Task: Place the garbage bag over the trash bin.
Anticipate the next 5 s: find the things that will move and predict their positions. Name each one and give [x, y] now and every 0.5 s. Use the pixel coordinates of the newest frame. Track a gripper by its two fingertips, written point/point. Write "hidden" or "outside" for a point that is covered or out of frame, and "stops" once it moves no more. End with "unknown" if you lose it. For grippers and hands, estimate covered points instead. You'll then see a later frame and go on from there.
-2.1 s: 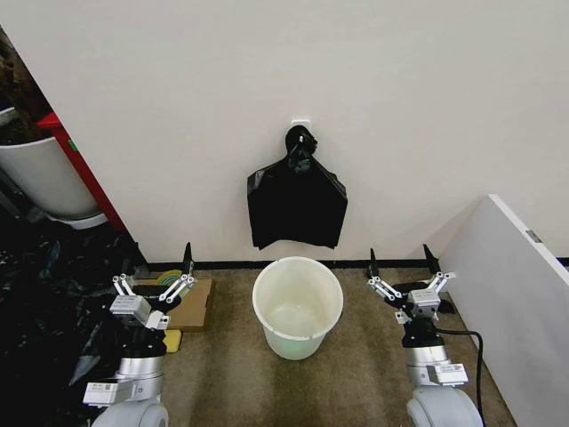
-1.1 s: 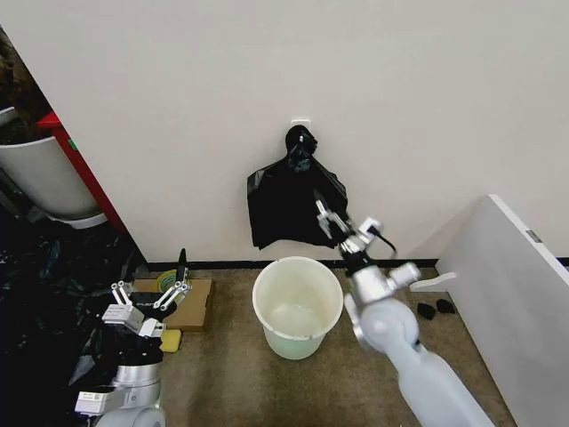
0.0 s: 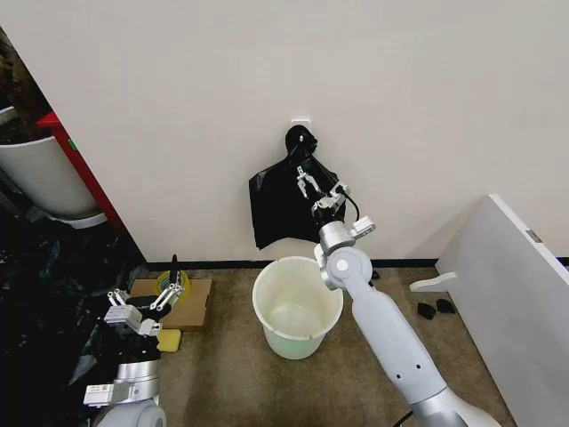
black garbage bag: [297, 198] [297, 198] [297, 198] [296, 209] [293, 231] [292, 235] [292, 230] [295, 223] stops
robot's left gripper: [129, 263]/[173, 259] [130, 267]/[173, 262] [130, 269]/[174, 264] [120, 268]/[166, 262] [115, 263]/[162, 257] [110, 265]/[158, 258] [109, 260]/[156, 253] [111, 261]/[157, 254] [113, 262]/[157, 254] [115, 262]/[158, 253] [113, 255]/[156, 247]
robot's right gripper: [310, 174]/[298, 160] [307, 162]/[302, 157] [308, 164]/[308, 164] [293, 226]/[293, 226] [284, 317]/[284, 317] [292, 322]/[292, 322] [294, 325]/[290, 341] [333, 243]/[306, 263] [313, 234]/[295, 257] [307, 226]/[299, 239] [317, 238]/[316, 239]

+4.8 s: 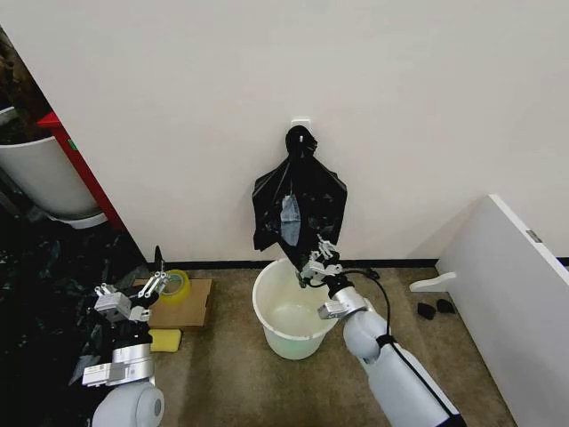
black garbage bag: [298, 222] [299, 220] [294, 216] [293, 217] [293, 217] [290, 218] [283, 218] [273, 234] [274, 259] [284, 262] [295, 265]
robot's left gripper: [113, 259]/[155, 250] [118, 244]/[161, 238] [194, 219]/[228, 235] [249, 212]/[274, 230] [268, 215]/[282, 224] [258, 224]/[259, 224] [238, 214]/[238, 214] [193, 217]/[193, 217] [215, 224]/[215, 224] [221, 221]/[221, 221] [249, 245]/[249, 245]
robot's right gripper: [311, 231]/[307, 235] [299, 238]/[299, 238] [284, 222]/[284, 222] [273, 227]/[273, 227] [277, 227]/[277, 227] [278, 229]/[278, 229] [282, 228]/[282, 228] [318, 256]/[318, 256] [315, 258]/[315, 258] [327, 229]/[327, 229] [323, 240]/[323, 240]

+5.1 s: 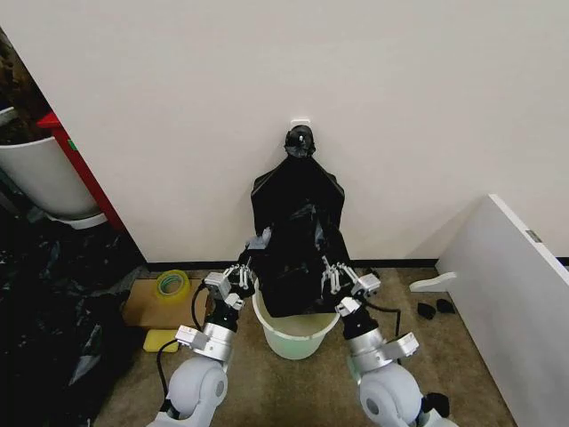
black garbage bag: [297, 265] [297, 274] [298, 282] [297, 293] [296, 312] [295, 317] [293, 317] [291, 316] stops
robot's left gripper: [250, 248]/[250, 248] [245, 248]/[245, 249] [256, 266]/[256, 266] [234, 292]/[234, 292] [222, 312]/[222, 312] [221, 319]/[221, 319] [215, 316]/[215, 316] [225, 319]/[225, 319] [206, 310]/[218, 311] [181, 317]/[215, 324] [185, 295]/[228, 302]
robot's right gripper: [320, 246]/[320, 246] [316, 252]/[315, 252] [327, 292]/[327, 292] [348, 324]/[348, 324] [350, 337]/[350, 337] [350, 345]/[350, 346] [352, 337]/[352, 337] [338, 330]/[338, 330] [340, 331]/[329, 342] [348, 343]/[329, 381] [372, 284]/[344, 306]

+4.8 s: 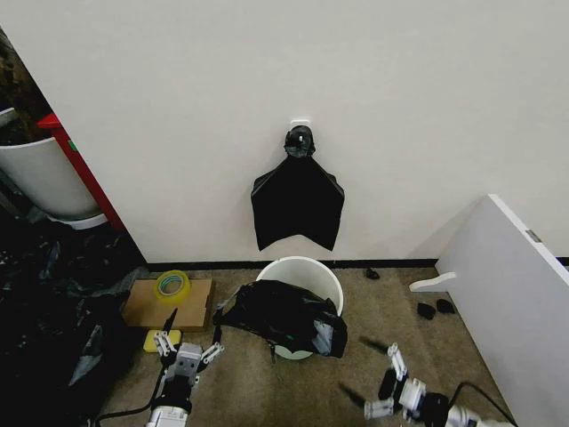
white plastic trash bin: [297, 306] [297, 306] [297, 306] [297, 306] [298, 307] [307, 303] [320, 311] [324, 320] stops
robot's left gripper: [177, 312]/[218, 321] [184, 287]/[227, 290] [169, 292]/[213, 289] [168, 300]/[211, 293] [156, 307]/[199, 296] [155, 304]/[199, 293] [152, 300]/[198, 288] [151, 300]/[197, 286] [167, 291]/[209, 282] [184, 281]/[222, 274] [193, 280]/[229, 275]
robot's right gripper: [358, 341]/[341, 383] [368, 265]/[341, 279] [330, 253]/[310, 269] [323, 261]/[312, 271] [318, 272]/[317, 273] [341, 292]/[340, 291] [361, 311]/[360, 311] [366, 321]/[359, 317] [360, 290]/[331, 292] [317, 287]/[286, 298] [319, 298]/[304, 302]

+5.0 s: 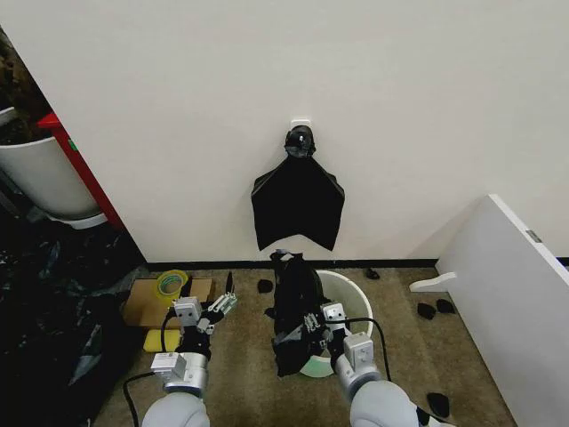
black garbage bag: [298, 314] [299, 314] [299, 315] [299, 315] [299, 316] [299, 314] [298, 303] [290, 283] [275, 264] [263, 260] [260, 259]
white plastic trash bin: [325, 322] [325, 322] [325, 322] [325, 322] [325, 322] [320, 329] [311, 337] [292, 318] [269, 279] [260, 265] [257, 260]
robot's left gripper: [193, 280]/[229, 275] [221, 297]/[254, 298] [262, 305]/[292, 309] [271, 297]/[302, 305] [280, 305]/[300, 310] [280, 311]/[284, 312] [257, 308]/[257, 308] [246, 275]/[247, 275] [215, 243]/[215, 243] [214, 244]/[214, 244] [207, 246]/[207, 246]
robot's right gripper: [319, 298]/[304, 302] [320, 300]/[320, 300] [312, 303]/[312, 303] [313, 304]/[313, 304] [313, 304]/[313, 304] [315, 300]/[315, 300] [317, 288]/[317, 288] [355, 268]/[355, 268] [328, 295]/[327, 295] [312, 324]/[302, 331] [308, 317]/[280, 351]

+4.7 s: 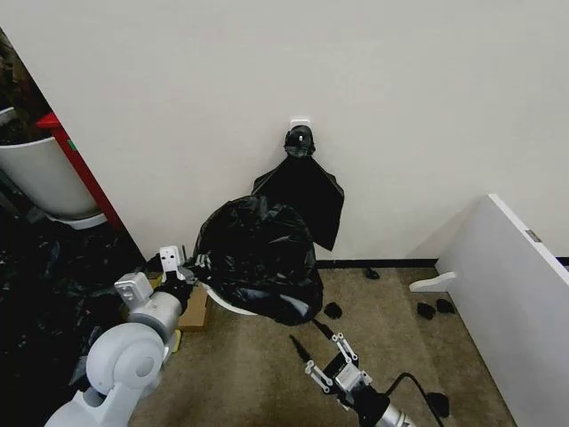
black garbage bag: [259, 259] [260, 260] [262, 261] [263, 262] [259, 271] [271, 264] [261, 252] [270, 258] [278, 263] [287, 274] [300, 287]
white plastic trash bin: [256, 259] [257, 260] [258, 261] [260, 262] [260, 263] [271, 264] [261, 254] [270, 258] [278, 263] [287, 272] [300, 283]
robot's left gripper: [208, 245]/[208, 245] [206, 246]/[206, 245] [210, 248]/[210, 248] [211, 250]/[212, 250] [213, 249]/[214, 249] [224, 254]/[224, 254] [208, 242]/[209, 242] [225, 247]/[225, 247] [229, 245]/[229, 245] [232, 248]/[232, 248] [256, 265]/[256, 265]
robot's right gripper: [309, 322]/[292, 339] [321, 309]/[287, 341] [304, 304]/[286, 319] [296, 307]/[292, 311] [265, 350]/[265, 350] [288, 320]/[288, 320] [319, 327]/[311, 342] [348, 255]/[314, 274] [299, 266]/[285, 270] [286, 253]/[286, 253] [318, 259]/[318, 259]

